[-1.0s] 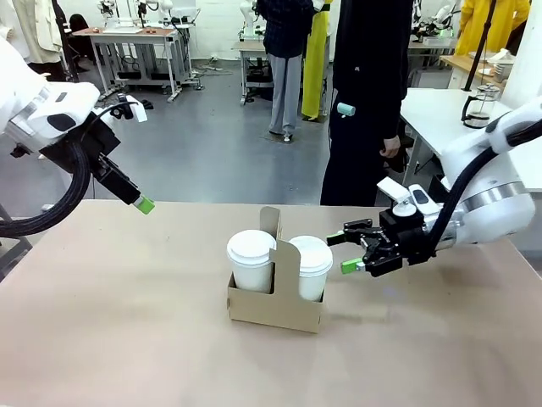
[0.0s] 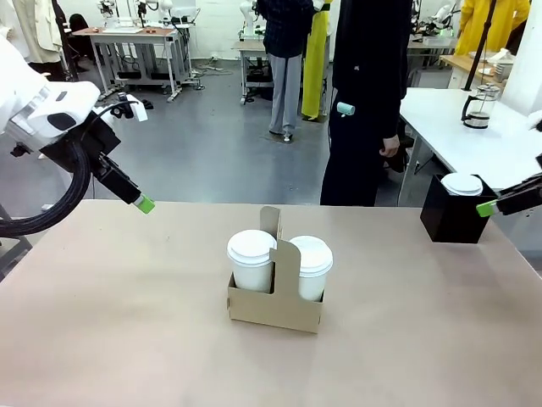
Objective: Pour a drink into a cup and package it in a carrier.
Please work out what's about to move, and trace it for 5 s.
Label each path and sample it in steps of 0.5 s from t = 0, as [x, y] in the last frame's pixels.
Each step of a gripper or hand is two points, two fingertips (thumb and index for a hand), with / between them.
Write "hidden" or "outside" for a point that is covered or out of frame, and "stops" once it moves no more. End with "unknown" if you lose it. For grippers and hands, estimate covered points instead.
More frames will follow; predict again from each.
brown cardboard cup carrier: [276, 281] [276, 281] [276, 281] [276, 281] [276, 281] [276, 281] [276, 281] [277, 280] [299, 250] [364, 181] [435, 130]
white lidded paper cup: [252, 266] [252, 266] [252, 266] [252, 266] [252, 266] [252, 266] [252, 266] [253, 266] [279, 237] [353, 173] [435, 126]
white lidded paper cup: [308, 272] [308, 272] [308, 272] [308, 272] [308, 272] [308, 272] [308, 272] [309, 272] [331, 241] [385, 170] [433, 118]
right gripper: [478, 212]/[479, 207] [492, 212]/[491, 207] stops
hand on the left: [395, 153]/[387, 156] [390, 151]/[383, 154] [329, 149]/[326, 153] [291, 159]/[287, 165] [282, 169]/[278, 175] [281, 179]/[276, 185] [277, 179]/[272, 189] [279, 206]/[268, 217] [313, 203]/[300, 208] [383, 133]/[373, 139] [456, 88]/[447, 94]
hand on the right: outside outside [379, 134]/[384, 138] [354, 151]/[359, 155] [360, 174]/[365, 179] [373, 199]/[379, 204] [370, 200]/[375, 206] [359, 194]/[362, 199] [357, 190]/[361, 195] outside outside

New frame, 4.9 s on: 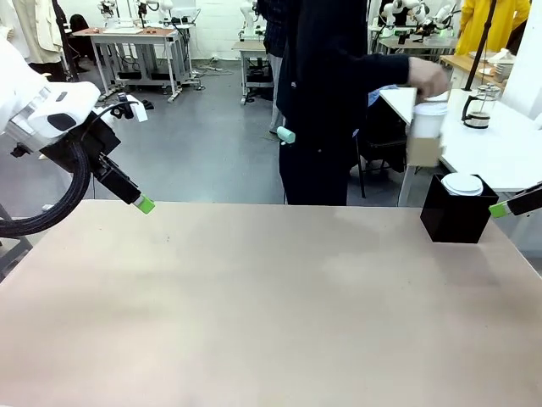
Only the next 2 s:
brown cardboard cup carrier: [427, 132] [469, 120] [495, 112] stops
white lidded paper cup: [428, 128] [464, 116] [486, 109] stops
hand on the left: [446, 89]/[438, 96] [493, 83]/[486, 88] [498, 94]/[492, 99] [442, 130]/[436, 136] [386, 167]/[379, 173]

